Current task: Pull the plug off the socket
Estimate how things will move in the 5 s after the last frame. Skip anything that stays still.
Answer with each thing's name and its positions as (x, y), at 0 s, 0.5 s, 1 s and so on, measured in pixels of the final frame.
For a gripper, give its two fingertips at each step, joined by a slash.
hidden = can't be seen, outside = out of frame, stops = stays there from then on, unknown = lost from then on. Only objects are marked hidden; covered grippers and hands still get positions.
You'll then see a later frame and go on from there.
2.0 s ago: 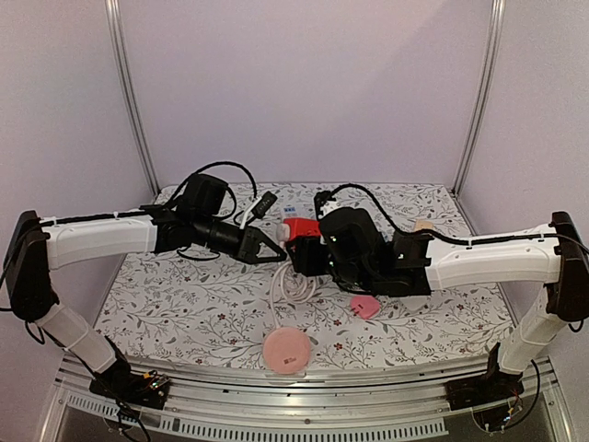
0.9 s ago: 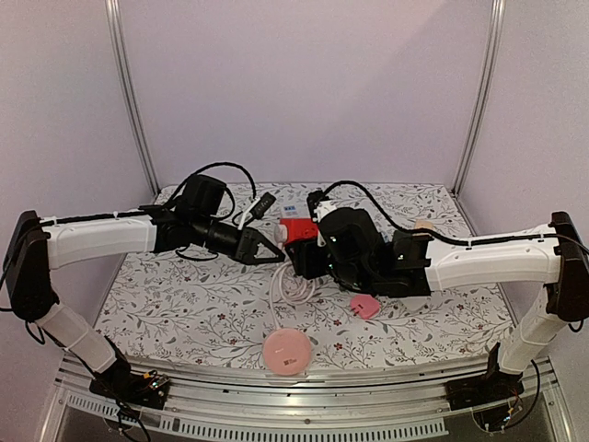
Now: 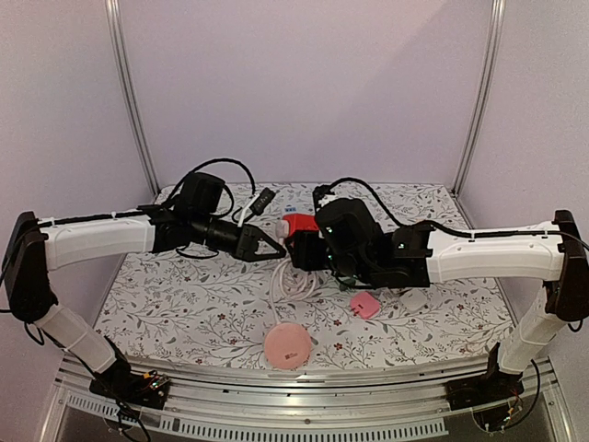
red cube socket: (300, 228) (296, 229) (294, 227) (296, 224) (299, 220) (297, 221) (295, 220) (295, 219) (297, 217) (294, 219) (291, 221)
pale pink plug: (282, 228) (278, 229) (276, 227) (278, 223) (280, 220) (277, 221) (276, 220) (275, 219) (277, 217) (274, 219) (272, 221)
round pink power strip: (287, 345) (287, 346) (287, 343) (286, 338) (286, 333) stops
coiled pale pink cord: (294, 281) (292, 281) (290, 280) (290, 276) (292, 272) (290, 273) (288, 273) (287, 272) (289, 269) (287, 271) (285, 273)
robot's left gripper: (284, 254)/(285, 254) (280, 254)/(281, 254) (277, 251)/(278, 251) (278, 248)/(279, 249) (282, 245)/(283, 246) (280, 245)/(280, 245) (274, 248)/(275, 248) (274, 244)/(275, 245) (279, 243)/(280, 243) (277, 242)/(278, 242) (273, 246)/(273, 246)
robot's right gripper: (288, 241)/(313, 240) (288, 243)/(313, 237) (287, 241)/(311, 233) (287, 237)/(312, 234) (288, 230)/(313, 231) (287, 232)/(312, 229) (284, 238)/(308, 229) (283, 233)/(308, 229) (285, 227)/(309, 227) (285, 229)/(309, 227) (284, 235)/(307, 228)

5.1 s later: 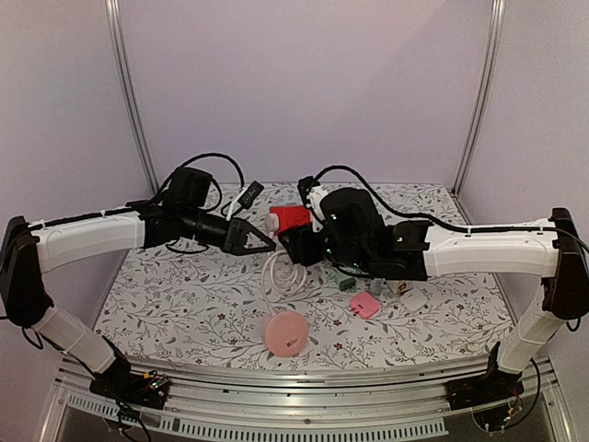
red cube socket: (290, 221) (293, 216) (299, 217) (305, 224) (288, 234) (287, 232) (286, 231) stops
pale pink plug: (271, 222) (273, 216) (279, 217) (286, 226) (270, 239) (270, 239) (270, 239) (270, 238) (269, 236) stops
round pink power strip: (286, 333) (284, 327) (286, 329) (299, 341) (309, 350) (310, 349) (312, 347) (312, 346) (312, 344) (310, 338) (311, 340)
coiled pale pink cord: (284, 274) (285, 267) (290, 268) (301, 277) (296, 286) (297, 284) (299, 282) (300, 281) (300, 280) (297, 276) (294, 280)
robot's left gripper: (272, 246)/(273, 246) (275, 242)/(275, 242) (277, 242)/(280, 244) (260, 225)/(269, 232) (266, 236)/(272, 239) (269, 241)/(273, 241) (269, 241)/(272, 242) (269, 240)/(272, 241) (269, 240)/(272, 240) (265, 235)/(268, 236) (263, 238)/(267, 238)
robot's right gripper: (284, 235)/(307, 228) (283, 227)/(306, 226) (286, 226)/(309, 227) (293, 241)/(316, 236) (279, 249)/(302, 240) (277, 247)/(300, 237) (279, 247)/(302, 235) (281, 244)/(305, 234) (279, 245)/(301, 235) (276, 240)/(300, 229) (276, 243)/(299, 235)

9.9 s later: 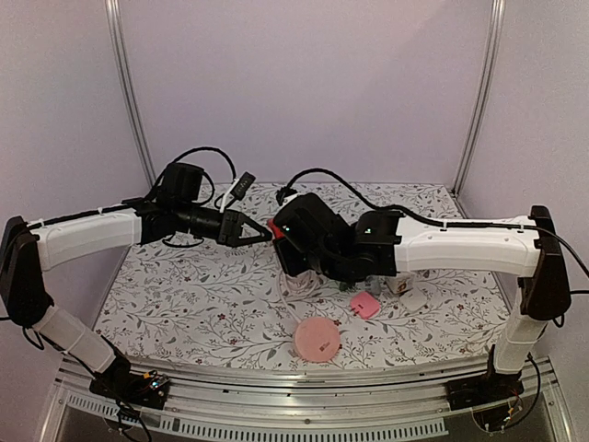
red cube socket: (285, 231) (288, 235) (293, 233) (292, 216) stops
pale pink plug: (268, 234) (270, 237) (275, 237) (273, 218) (265, 215) stops
round pink power strip: (317, 339) (316, 341) (315, 340) (302, 320) (295, 314) (297, 315) (301, 318) (298, 318) (294, 317) stops
coiled pale pink cord: (299, 278) (297, 282) (296, 281) (292, 268) (285, 266) (288, 264) (287, 269) (286, 267) stops
robot's left gripper: (266, 235)/(269, 236) (267, 237)/(270, 237) (268, 236)/(272, 236) (266, 237)/(273, 237) (274, 243)/(277, 243) (275, 242)/(276, 242) (273, 246)/(273, 246) (271, 244)/(272, 244) stops
robot's right gripper: (283, 245)/(307, 235) (284, 247)/(307, 241) (285, 245)/(307, 242) (292, 224)/(315, 223) (274, 227)/(298, 224) (277, 226)/(301, 222) (279, 231)/(304, 221) (277, 228)/(301, 225) (273, 224)/(297, 223) (282, 228)/(306, 222) (281, 229)/(305, 223)

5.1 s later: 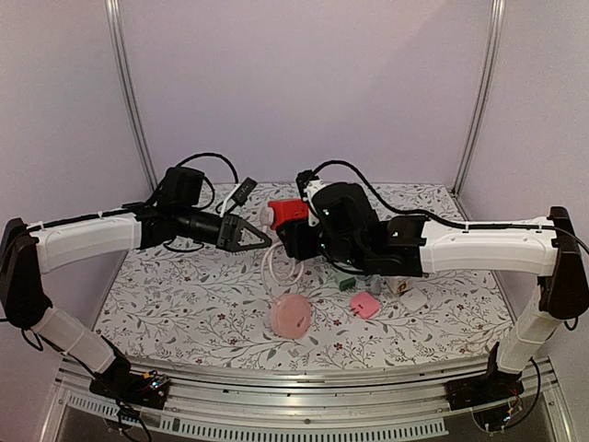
red cube socket: (288, 215) (288, 209) (288, 208) (290, 208) (281, 210) (274, 212) (275, 213) (277, 212) (274, 210) (273, 212) (281, 210)
pale pink plug: (267, 216) (266, 210) (266, 208) (268, 210) (260, 217) (256, 220) stops
round pink power strip: (291, 316) (278, 309) (273, 306) stops
robot's left gripper: (269, 242)/(269, 242) (269, 236)/(270, 236) (270, 234)/(270, 234) (261, 229)/(265, 229) (260, 223)/(263, 225) (260, 223)/(262, 224) (259, 225)/(262, 225) (259, 220)/(261, 221) stops
robot's right gripper: (281, 228)/(305, 223) (277, 221)/(300, 221) (276, 220)/(300, 220) (282, 221)/(307, 215) (272, 226)/(297, 218) (268, 229)/(293, 218) (270, 229)/(295, 219) (269, 224)/(296, 220) (265, 224)/(292, 219) (265, 227)/(291, 217) (273, 222)/(301, 217)

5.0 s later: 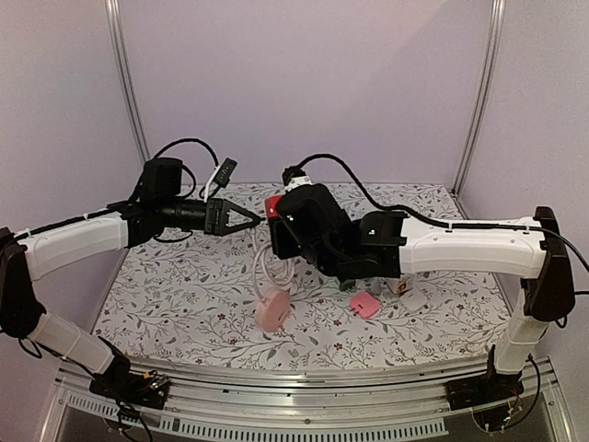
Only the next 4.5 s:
red cube socket: (282, 210) (298, 198) (318, 194) (318, 203) (317, 206) (323, 217) (310, 227) (297, 232) stops
pale pink plug: (253, 218) (249, 216) (205, 207) (193, 230) (191, 240) (191, 253) stops
round pink power strip: (272, 309) (272, 307) (258, 293) (253, 294) stops
coiled pale pink cord: (273, 264) (270, 261) (229, 241) (215, 256) (215, 265) stops
robot's left gripper: (256, 220)/(258, 220) (254, 218)/(257, 219) (204, 208)/(210, 205) (191, 233)/(199, 229) (187, 245)/(204, 235) (176, 227)/(199, 215) (233, 206)/(250, 196) (271, 220)/(284, 207) (283, 228)/(300, 214) (287, 233)/(301, 219)
robot's right gripper: (273, 222)/(301, 217) (287, 209)/(314, 207) (312, 206)/(339, 202) (309, 215)/(336, 211) (307, 218)/(333, 213) (316, 230)/(341, 227) (302, 241)/(325, 235) (292, 246)/(313, 239) (284, 244)/(306, 234) (288, 243)/(311, 232)

